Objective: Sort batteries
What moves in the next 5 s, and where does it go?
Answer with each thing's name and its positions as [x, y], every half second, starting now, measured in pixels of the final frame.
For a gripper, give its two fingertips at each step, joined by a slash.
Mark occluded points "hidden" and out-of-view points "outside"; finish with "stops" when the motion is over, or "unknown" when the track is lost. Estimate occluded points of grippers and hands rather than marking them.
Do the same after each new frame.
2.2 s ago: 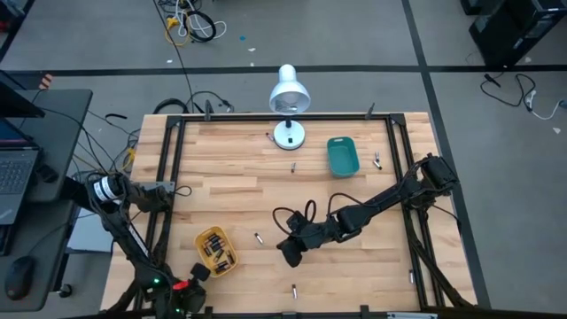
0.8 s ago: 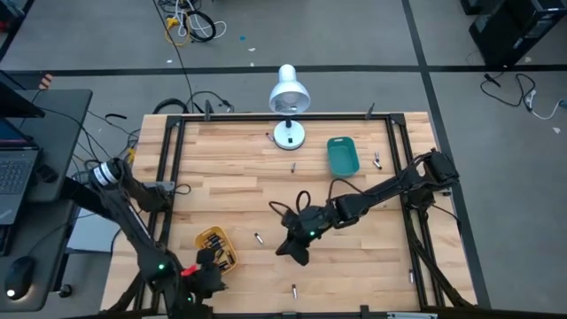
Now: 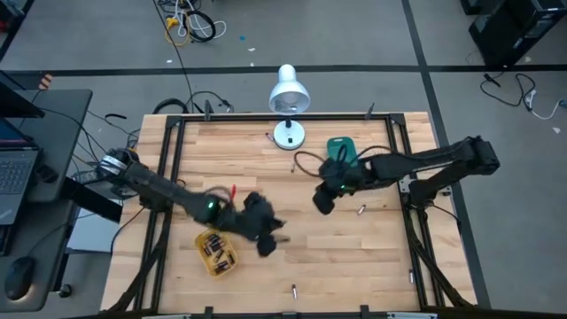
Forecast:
robot's left gripper: [282, 224]/[282, 226] [315, 195]/[316, 196] [334, 169]/[334, 170] [344, 158]/[345, 159] [341, 153]/[343, 157] [346, 139]/[346, 142] [325, 133]/[325, 134] [293, 135]/[293, 136] [290, 145]/[290, 146] [289, 161]/[289, 162] [287, 160]/[287, 161]
robot's right gripper: [316, 190]/[317, 189] [360, 174]/[360, 173] [364, 175]/[364, 175] [371, 173]/[372, 173] [373, 175]/[376, 174] [379, 177]/[384, 175] [375, 172]/[379, 171] [380, 166]/[385, 166] [381, 161]/[385, 162] [377, 155]/[381, 156] [374, 159]/[378, 160]

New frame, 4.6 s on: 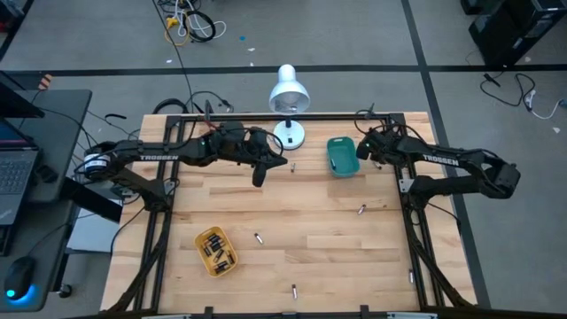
robot's left gripper: [288, 162]/[288, 163] [287, 158]/[287, 159] [288, 156]/[288, 157] [288, 146]/[288, 147] [285, 137]/[285, 138] [286, 139]/[286, 140] [284, 147]/[284, 147] [282, 154]/[282, 154] [281, 152]/[281, 153] [282, 148]/[283, 149] [278, 153]/[279, 153]
robot's right gripper: [377, 154]/[380, 155] [373, 160]/[377, 160] [375, 160]/[375, 160] [370, 154]/[371, 154] [356, 147]/[356, 148] [347, 155]/[350, 154] [348, 165]/[354, 163] [378, 180]/[385, 178] [380, 167]/[388, 168] [373, 163]/[378, 169] [374, 170]/[377, 176]

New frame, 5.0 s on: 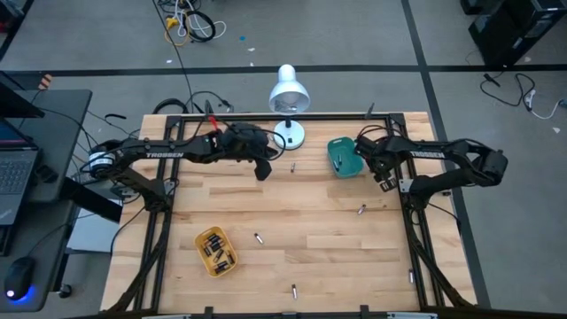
silver battery: hidden hidden hidden hidden hidden [378, 175] [380, 182] [381, 187] stops
robot's left gripper: [278, 153]/[279, 153] [277, 152]/[278, 152] [277, 142]/[278, 143] [277, 138]/[277, 139] [282, 143]/[282, 144] [288, 137]/[289, 137] [294, 141]/[294, 142] [293, 161]/[295, 167] [287, 157]/[297, 162] [289, 166]/[295, 169] [286, 168]/[287, 169]
robot's right gripper: [374, 170]/[377, 176] [374, 163]/[377, 169] [382, 168]/[385, 174] [383, 168]/[386, 173] [386, 172]/[387, 173] [383, 171]/[383, 171] [370, 148]/[370, 148] [346, 153]/[348, 153] [348, 148]/[350, 148] stops

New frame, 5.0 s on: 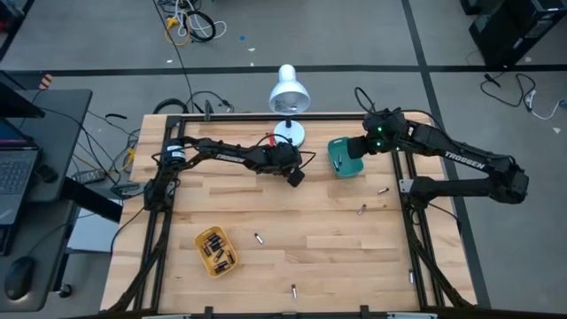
silver battery: [269, 136] [269, 136] [269, 136] [269, 136] [269, 136] hidden hidden [269, 136] [264, 142] [255, 152] [246, 162]
robot's left gripper: [286, 168]/[287, 169] [317, 168]/[318, 169] [335, 175]/[336, 177] [346, 161]/[346, 163] [341, 158]/[345, 163] [328, 156]/[331, 163] [278, 157]/[281, 165] [264, 147]/[265, 155] [268, 134]/[269, 142] [270, 135]/[270, 143] [265, 141]/[266, 145]
robot's right gripper: [351, 146]/[351, 146] [356, 143]/[356, 143] [367, 135]/[367, 135] [365, 135]/[365, 135] [366, 134]/[366, 134] [366, 137]/[366, 137] [368, 139]/[368, 139] [366, 138]/[366, 138] [359, 143]/[359, 143] stops

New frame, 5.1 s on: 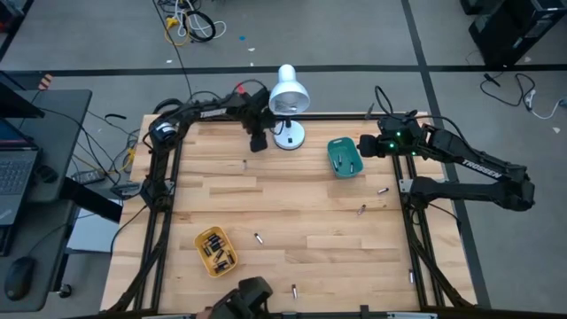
silver battery: [245, 164] [253, 164] [261, 165] [269, 165] [276, 165] hidden hidden hidden [276, 166] hidden hidden
robot's left gripper: [264, 139]/[264, 142] [253, 150]/[255, 151] [257, 157]/[264, 160] [266, 159]/[278, 160] [269, 162]/[280, 163] [270, 165]/[279, 166] [273, 172]/[282, 172] [273, 164]/[282, 163] [269, 165]/[278, 165] [271, 171]/[280, 171] [267, 171]/[269, 172]

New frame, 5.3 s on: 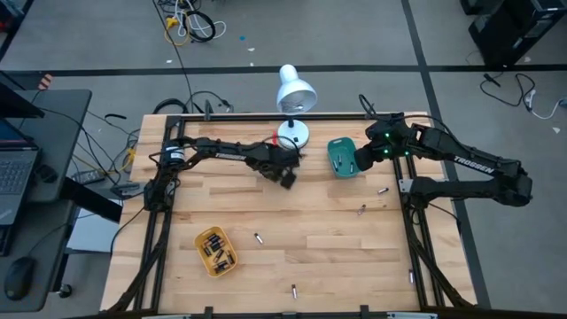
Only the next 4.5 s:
robot's left gripper: [273, 174]/[275, 175] [319, 171]/[320, 173] [331, 158]/[332, 160] [335, 154]/[336, 156] [343, 155]/[344, 158] [337, 152]/[341, 160] [329, 143]/[332, 151] [323, 156]/[324, 165] [317, 160]/[317, 169] [313, 163]/[312, 171]
robot's right gripper: [355, 155]/[355, 155] [372, 174]/[372, 174] [375, 184]/[376, 184] [382, 194]/[383, 193] [381, 193]/[383, 192] [380, 184]/[384, 183] [367, 178]/[371, 177] [365, 199]/[369, 200] [362, 213]/[366, 215] [358, 212]/[363, 214]

